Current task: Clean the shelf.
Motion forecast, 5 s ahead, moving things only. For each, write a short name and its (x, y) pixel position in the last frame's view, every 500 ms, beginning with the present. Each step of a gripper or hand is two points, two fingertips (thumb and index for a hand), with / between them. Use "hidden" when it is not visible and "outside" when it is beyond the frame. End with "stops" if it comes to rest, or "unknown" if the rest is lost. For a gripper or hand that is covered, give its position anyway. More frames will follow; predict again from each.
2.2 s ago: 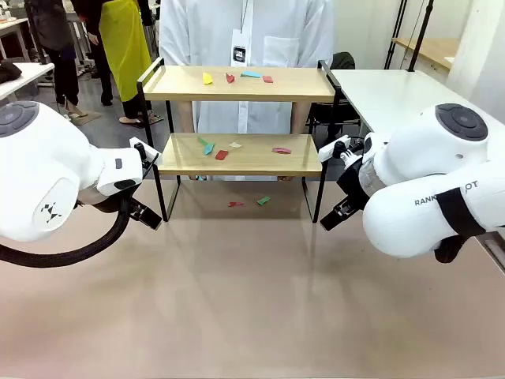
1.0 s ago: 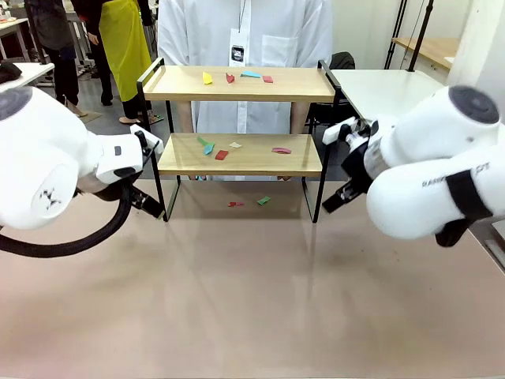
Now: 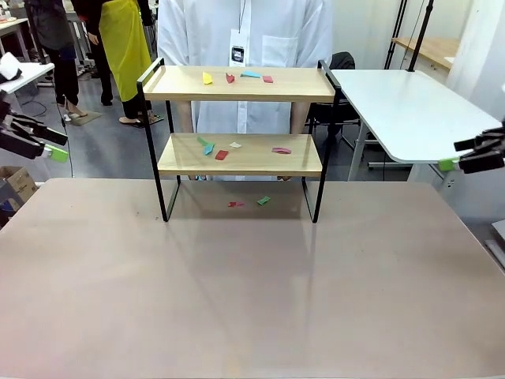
hand on the left: (204, 174)/(200, 181) (204, 174)/(200, 181) (204, 174)/(200, 181) (204, 174)/(201, 181) (204, 174)/(201, 181) (204, 174)/(201, 181) (204, 174)/(201, 181) (204, 174)/(201, 181) (182, 155)/(181, 166) (153, 132)/(155, 147) (125, 109)/(129, 128)
hand on the right: (282, 171)/(280, 179) (282, 171)/(280, 179) (282, 171)/(280, 179) (282, 171)/(281, 179) (282, 171)/(281, 179) (282, 171)/(281, 179) (282, 171)/(281, 179) (282, 171)/(281, 179) (285, 171)/(284, 179) (289, 170)/(288, 179) (293, 170)/(291, 178)
robot's left gripper: (67, 159)/(67, 142) (63, 163)/(65, 146) (63, 159)/(66, 144) (50, 145)/(58, 128) (52, 143)/(57, 126) (53, 142)/(58, 125) (50, 133)/(56, 115) stops
robot's right gripper: (456, 149)/(441, 164) (462, 156)/(449, 170) (464, 152)/(452, 164) (457, 146)/(449, 157) (465, 140)/(458, 152) (468, 137)/(461, 148) (471, 128)/(464, 140) stops

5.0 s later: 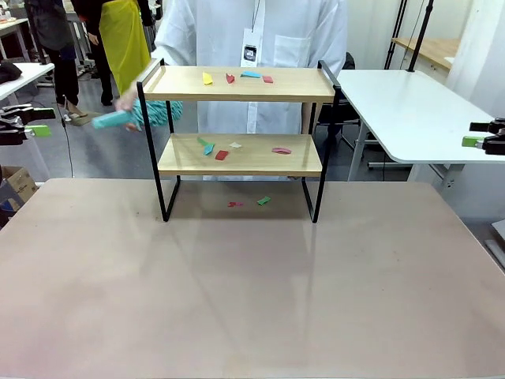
turquoise microfiber duster: (141, 114) (131, 110) (123, 106) (124, 106) (121, 101) stops
hand on the left: (125, 109)/(129, 128) (114, 105)/(120, 125) (106, 102)/(113, 123) (107, 101)/(115, 122) (106, 99)/(113, 120) (102, 98)/(110, 119) (101, 99)/(110, 120) stops
hand on the right: (293, 170)/(291, 178) (295, 169)/(294, 178) (298, 169)/(296, 178) (298, 169)/(297, 178) (291, 170)/(289, 178) (285, 169)/(283, 178) stops
robot's left gripper: (50, 132)/(55, 114) (50, 132)/(55, 114) (50, 132)/(55, 114) (39, 109)/(45, 95) (25, 44)/(6, 37) (65, 57)/(31, 52) (70, 58)/(36, 54) (72, 82)/(31, 68) (89, 111)/(47, 99) (99, 122)/(58, 114) (92, 127)/(82, 125)

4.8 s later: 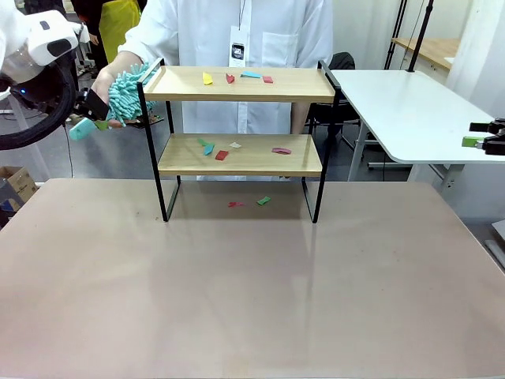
turquoise microfiber duster: (118, 102) (117, 102) (116, 102) (115, 103) (116, 106) (113, 105) (89, 108) (51, 137) (38, 198) (40, 218) (42, 235)
hand on the left: (101, 103)/(111, 124) (101, 104)/(111, 124) (100, 103)/(109, 125) (99, 106)/(105, 126) (126, 130)/(120, 142) (184, 163)/(179, 174) outside outside outside outside outside
robot's left gripper: (100, 128)/(68, 121) (96, 128)/(77, 124) (91, 132)/(85, 131) (89, 132)/(83, 131) (91, 133)/(85, 132) (91, 133)/(85, 132) (42, 127)/(36, 126) outside outside outside outside

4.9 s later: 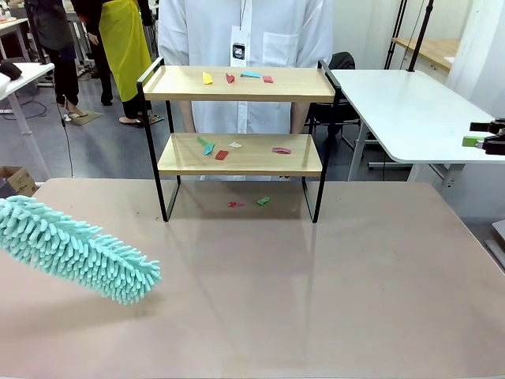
turquoise microfiber duster: (42, 235) (42, 235) (42, 235) (42, 235) (42, 235) (44, 236) (76, 226) (153, 200) (208, 177) (217, 179) (238, 169)
hand on the left: outside outside (241, 114)/(249, 127) (242, 126)/(249, 139) (243, 126)/(249, 139) (244, 126)/(249, 139) (244, 126)/(249, 139) (243, 126)/(249, 139) (236, 120)/(246, 132) (215, 135)/(221, 145) (205, 162)/(201, 173)
robot's left gripper: outside outside outside outside outside outside outside (28, 204)/(31, 201) (135, 204)/(132, 201) (138, 206)/(135, 204) (182, 206)/(177, 205)

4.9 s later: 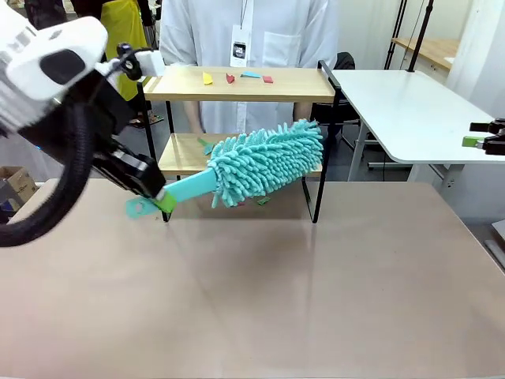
turquoise microfiber duster: (233, 170) (261, 168) (285, 164) (289, 152) (293, 151) (296, 155) (295, 159) (276, 156) (242, 148) (205, 141) (169, 133)
green paper scrap: (203, 141) hidden hidden hidden hidden hidden hidden hidden hidden hidden (148, 186)
blue paper scrap: (208, 148) hidden hidden hidden hidden hidden hidden hidden hidden hidden (168, 189)
robot's left gripper: (173, 206)/(168, 204) (223, 213)/(216, 212) (269, 204)/(263, 205) (284, 190)/(278, 192) (299, 186)/(293, 188) (303, 196)/(297, 198) (302, 199)/(296, 201) (277, 198)/(271, 199) (238, 192)/(232, 194) (203, 195)/(197, 196) (155, 180)/(149, 180)

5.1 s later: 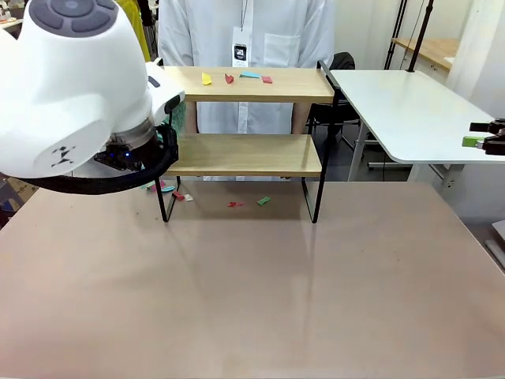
turquoise microfiber duster: (162, 132) (164, 133) (179, 141) (200, 154) (181, 179) (112, 200) (62, 221) (53, 223) stops
hand on the right: (284, 169)/(282, 178) (284, 169)/(282, 178) (284, 169)/(282, 178) (284, 169)/(282, 178) (284, 169)/(282, 178) (283, 169)/(282, 178) (283, 169)/(282, 178) (283, 169)/(282, 178) (276, 170)/(275, 178) (248, 173)/(245, 183) (220, 175)/(215, 188)
robot's left gripper: (151, 175)/(144, 175) (155, 171)/(148, 171) (167, 176)/(160, 175) (155, 187)/(150, 186) (114, 207)/(112, 206) (11, 206)/(11, 202) outside stops

